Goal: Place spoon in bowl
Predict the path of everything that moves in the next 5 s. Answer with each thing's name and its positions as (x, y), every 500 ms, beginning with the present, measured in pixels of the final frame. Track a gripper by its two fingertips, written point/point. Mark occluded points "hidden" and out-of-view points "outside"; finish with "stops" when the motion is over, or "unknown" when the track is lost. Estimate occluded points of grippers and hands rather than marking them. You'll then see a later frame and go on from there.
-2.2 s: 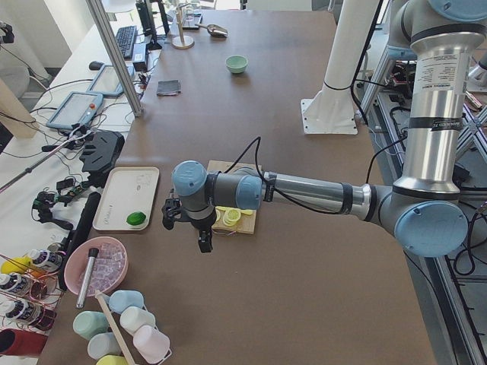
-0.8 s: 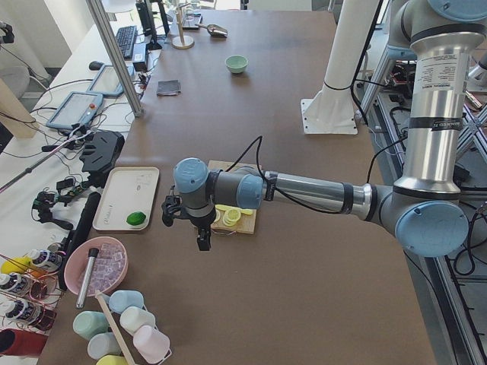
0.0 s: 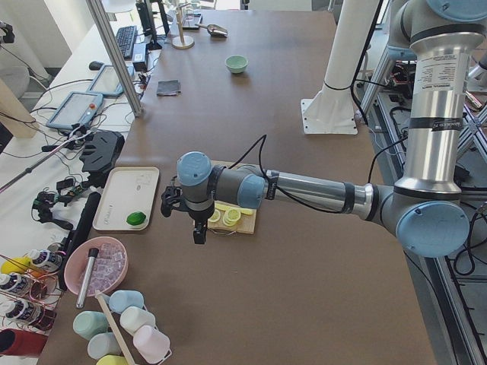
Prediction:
white spoon: hidden hidden hidden (234, 183) (234, 183) (234, 183) (234, 183) (234, 183) (234, 183) (234, 183) (233, 168)
green bowl: (237, 64) (237, 64) (237, 64) (237, 64) (237, 64) (237, 64) (237, 64) (236, 69) (234, 78) (233, 88) (237, 100)
robot's left gripper: (202, 240)/(207, 215) (205, 241)/(211, 216) (202, 228)/(209, 205) (200, 199)/(205, 180) (203, 186)/(207, 169) (209, 183)/(212, 167) (211, 185)/(214, 168) (214, 185)/(216, 168) (222, 192)/(223, 176) (226, 190)/(227, 180) (226, 175)/(227, 172)
robot's right gripper: (247, 11)/(245, 5) (248, 11)/(246, 6) (247, 10)/(244, 5) (243, 21)/(241, 17) (238, 39)/(236, 34) (237, 52)/(236, 46) (238, 59)/(237, 54) (238, 59)/(238, 59) (232, 63)/(232, 62) (232, 79)/(232, 79) (240, 95)/(240, 94)

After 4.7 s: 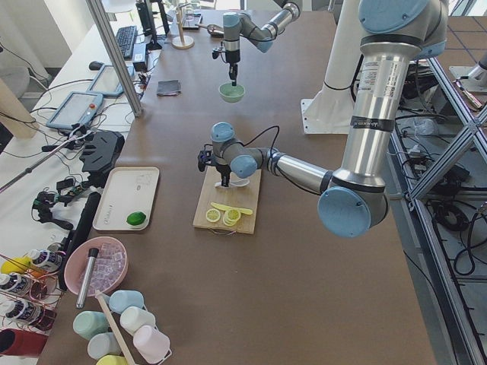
white spoon: (234, 183) (232, 156) (234, 128) (237, 101) (237, 105) (237, 110) stops
green bowl: (232, 92) (241, 106) (242, 109) stops
robot's left gripper: (226, 188)/(227, 180) (224, 159)/(225, 156) (231, 116)/(231, 113) (232, 103)/(233, 100) (224, 123)/(227, 109) (196, 164)/(205, 148) (185, 204)/(197, 186) (196, 229)/(203, 206) (201, 239)/(205, 214) stops
robot's right gripper: (235, 87)/(236, 86) (244, 99)/(244, 99) (246, 100)/(246, 98) (237, 64)/(238, 61) (228, 44)/(229, 42) (223, 29)/(222, 26) (224, 19)/(222, 13) (228, 14)/(225, 7) stops

